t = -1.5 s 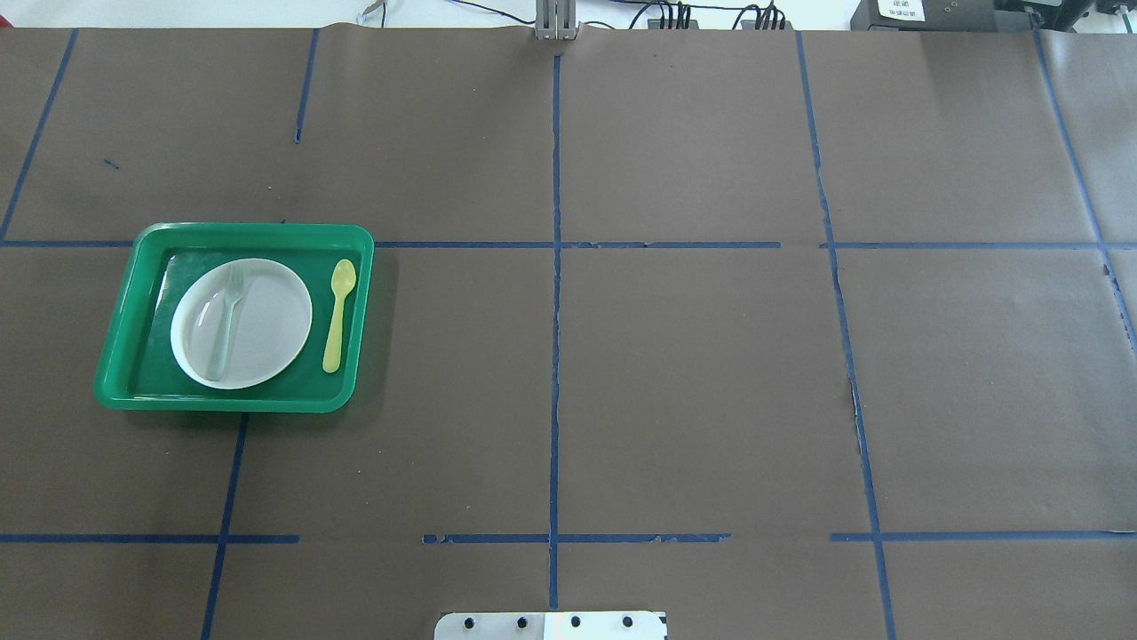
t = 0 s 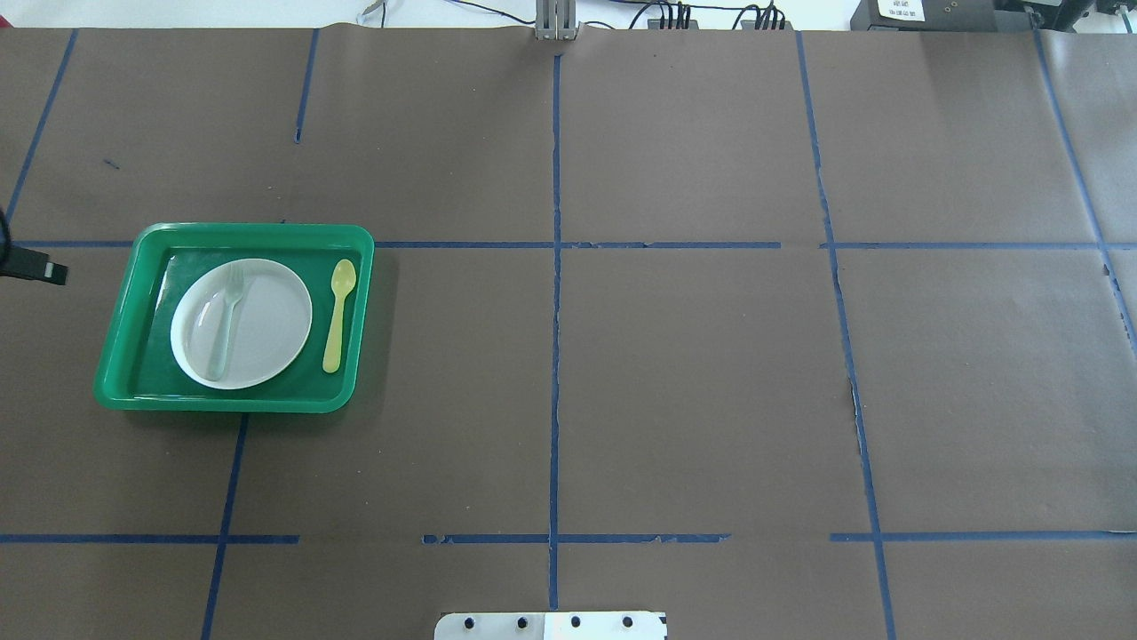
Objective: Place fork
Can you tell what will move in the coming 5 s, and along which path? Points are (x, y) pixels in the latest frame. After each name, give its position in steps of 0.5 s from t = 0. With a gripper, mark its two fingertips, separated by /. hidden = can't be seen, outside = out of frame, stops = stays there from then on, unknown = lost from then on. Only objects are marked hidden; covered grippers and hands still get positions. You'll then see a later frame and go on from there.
pale green plastic fork: (226, 322) (226, 322) (226, 322) (226, 322) (225, 323) (222, 322) (189, 302) (156, 283) (148, 292) (153, 300) (158, 309)
robot's left gripper: outside/(61, 276) (142, 293)/(205, 295) (187, 317)/(239, 319) (206, 329)/(242, 331) (211, 332)/(236, 334) (218, 337)/(230, 338) (190, 304)/(202, 304) (148, 293)/(160, 291) (135, 304)/(147, 303) (143, 311)/(155, 310) (147, 322)/(161, 321)

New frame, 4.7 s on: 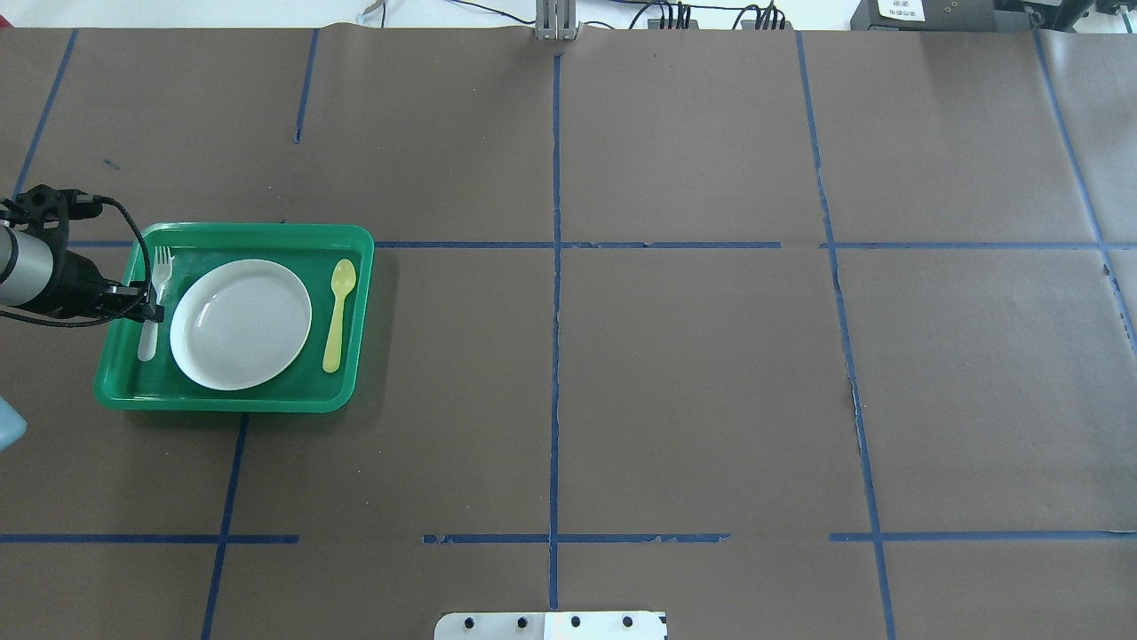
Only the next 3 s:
robot's left gripper: (147, 315)/(159, 315) (141, 323)/(162, 322) (76, 331)/(135, 330) outside/(11, 307) outside outside outside

